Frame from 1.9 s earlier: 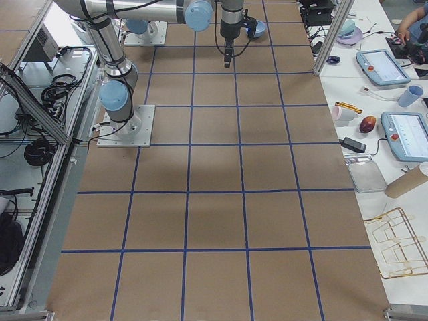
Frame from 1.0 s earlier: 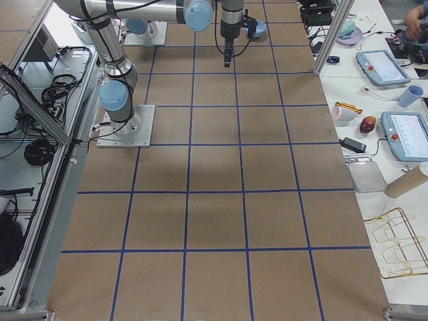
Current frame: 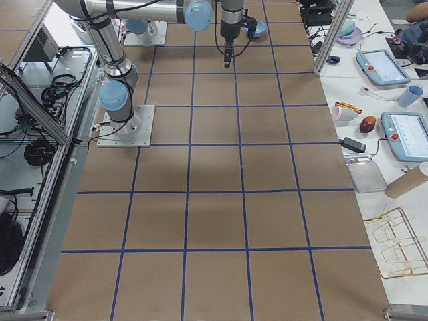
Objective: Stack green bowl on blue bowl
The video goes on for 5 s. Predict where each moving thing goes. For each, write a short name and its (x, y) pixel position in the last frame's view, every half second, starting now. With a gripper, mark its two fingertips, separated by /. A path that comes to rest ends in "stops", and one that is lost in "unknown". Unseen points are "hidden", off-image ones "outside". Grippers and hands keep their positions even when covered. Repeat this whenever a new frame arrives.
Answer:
robot's left gripper: outside outside outside outside outside outside outside outside/(200, 3) (198, 1)/(199, 4) stops

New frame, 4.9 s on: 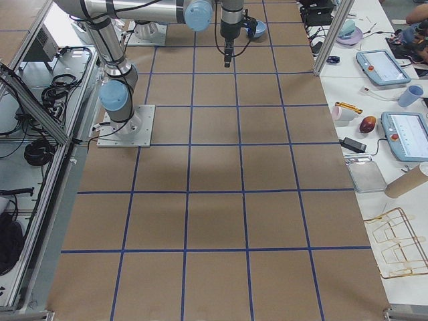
green bowl: hidden hidden hidden hidden hidden hidden (245, 1) (252, 6) (258, 11) (259, 14) (258, 16)
robot's left gripper: (198, 4)/(198, 5) (199, 4)/(199, 4) (199, 3)/(199, 3) outside outside outside (239, 7)/(239, 7) (247, 12)/(248, 12) (249, 15)/(250, 16) (249, 18)/(250, 18) (248, 19)/(249, 19)

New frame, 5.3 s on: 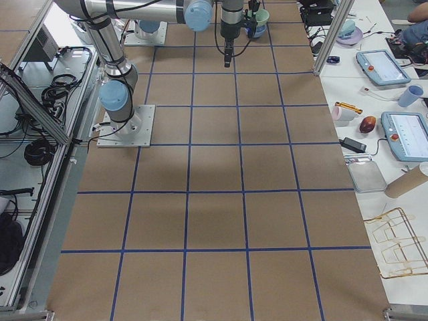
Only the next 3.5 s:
robot's left gripper: (248, 19)/(248, 20) (246, 20)/(248, 20) (245, 13)/(251, 15) (244, 1)/(249, 5) outside outside outside outside

